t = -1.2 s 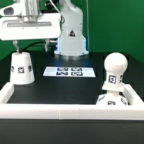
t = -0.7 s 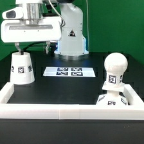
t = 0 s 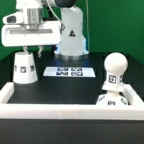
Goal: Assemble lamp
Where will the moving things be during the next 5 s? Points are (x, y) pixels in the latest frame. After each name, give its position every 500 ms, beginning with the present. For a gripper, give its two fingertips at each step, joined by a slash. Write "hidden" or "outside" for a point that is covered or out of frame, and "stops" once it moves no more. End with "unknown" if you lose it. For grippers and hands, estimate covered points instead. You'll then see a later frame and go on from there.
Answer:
white lamp shade: (25, 68) (30, 66) (46, 58) (58, 50) (71, 43) (92, 31) (96, 30) (110, 31) (114, 44) (117, 56) (117, 70)
gripper: (29, 58)/(37, 58) (35, 59)/(37, 58) (59, 48)/(60, 48) (66, 40)/(67, 40) (78, 33)/(80, 33) (101, 19)/(103, 19) (108, 16)/(110, 16) (127, 17)/(129, 17) (130, 33)/(132, 33) (130, 47)/(132, 47) (131, 52)/(133, 52)

